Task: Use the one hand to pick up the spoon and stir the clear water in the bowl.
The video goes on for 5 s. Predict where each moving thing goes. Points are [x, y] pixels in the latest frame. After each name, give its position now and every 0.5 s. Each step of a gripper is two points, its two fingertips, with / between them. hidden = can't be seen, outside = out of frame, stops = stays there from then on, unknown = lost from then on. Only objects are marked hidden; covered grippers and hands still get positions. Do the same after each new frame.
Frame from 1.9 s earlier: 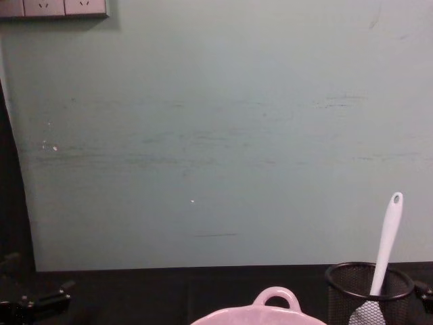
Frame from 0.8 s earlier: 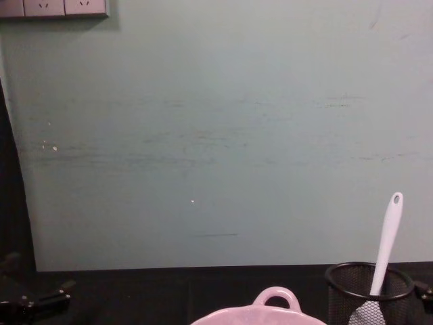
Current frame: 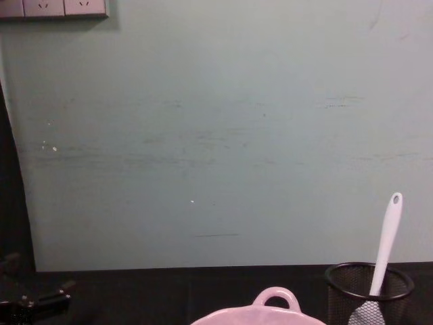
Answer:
white silicone spatula: [380, 274] [380, 274] [380, 274] [380, 274] [379, 273] [379, 266] [378, 242] [368, 197] [359, 152] [355, 154] [340, 156]
robot's right gripper: outside [429, 251]/outside [386, 214]/[418, 237] [371, 200]/[394, 231] [366, 202]/[382, 222] [375, 210]/[381, 213] [374, 182]/[379, 183] [352, 109]/[356, 109] [347, 86]/[351, 86] [347, 88]/[352, 87] [344, 88]/[348, 88]

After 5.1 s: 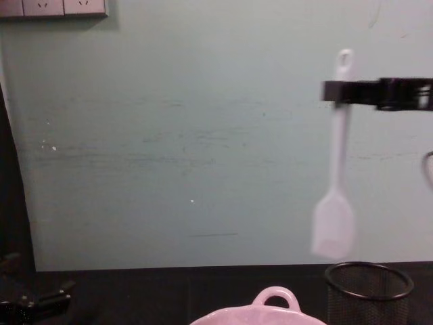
white silicone spatula: [337, 157] [246, 211] [234, 250] [241, 260] [244, 265] [242, 265] [227, 276] [238, 272] [263, 275] [261, 289] [274, 275]
robot's right gripper: [326, 91]/[330, 90] [227, 146]/[233, 144] [218, 186]/[224, 182] [221, 204]/[226, 200] [230, 199]/[235, 195] [226, 201]/[232, 197] [206, 214]/[212, 210] [220, 214]/[225, 211] [256, 206]/[261, 203] [220, 228]/[225, 224] [207, 215]/[213, 212]

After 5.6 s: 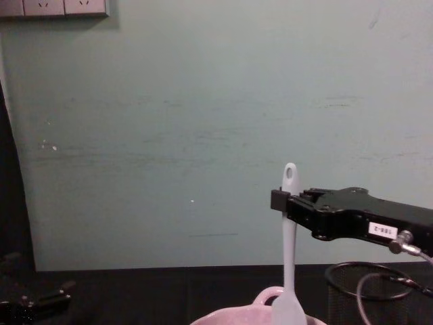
white silicone spatula: [289, 258] [263, 278] [210, 275] [242, 264] [267, 269] [223, 291] [227, 293] [231, 295] [234, 294] [227, 276] [252, 263]
robot's right gripper: [274, 198]/[279, 195] [245, 214]/[251, 211] [193, 212]/[199, 208] [226, 206]/[232, 202] [254, 208]/[259, 204] [195, 222]/[201, 218] [208, 213]/[214, 210] [247, 211]/[253, 207] [197, 230]/[204, 224] [192, 211]/[198, 208] [245, 201]/[251, 199]

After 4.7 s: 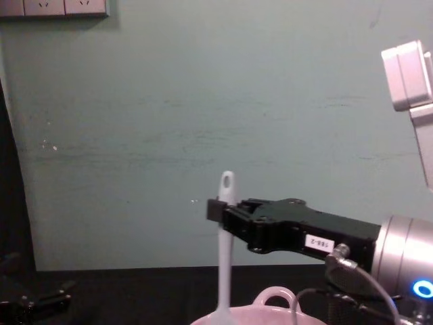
white silicone spatula: [225, 269] [270, 258] [254, 296] [237, 284] [246, 275] [264, 285] [227, 311] [209, 295] [235, 297] [260, 299] [205, 304]
robot's right gripper: [213, 207]/[218, 205] [254, 201]/[260, 198] [226, 230]/[232, 224] [184, 227]/[190, 223] [235, 217]/[241, 214] [250, 223]/[255, 218] [192, 250]/[198, 243] [185, 235]/[191, 230] [238, 225]/[244, 221] [229, 239]/[234, 233] [164, 247]/[171, 240]

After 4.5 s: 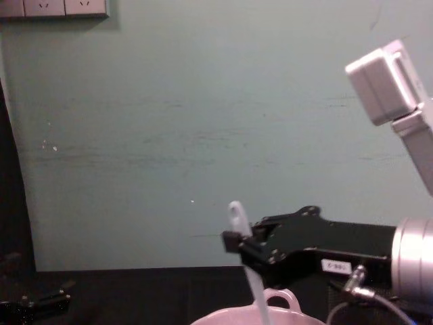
white silicone spatula: [260, 299] [205, 304] [206, 247] [274, 135] [310, 175] [345, 214] [360, 249] [365, 269] [374, 273] [383, 275] [387, 276]
robot's right gripper: [229, 239]/[234, 233] [164, 247]/[171, 240] [183, 184]/[190, 179] [257, 71]/[262, 68] [329, 86]/[334, 84] [338, 148]/[342, 147] [350, 192]/[354, 192] [358, 209]/[362, 210] [360, 217]/[372, 220] [365, 232]/[392, 237] [385, 223]/[422, 224]

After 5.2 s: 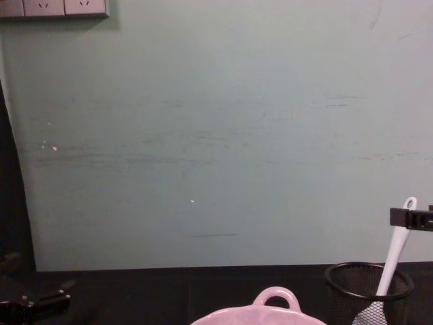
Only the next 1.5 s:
robot's right gripper: [396, 218]/outside outside outside outside

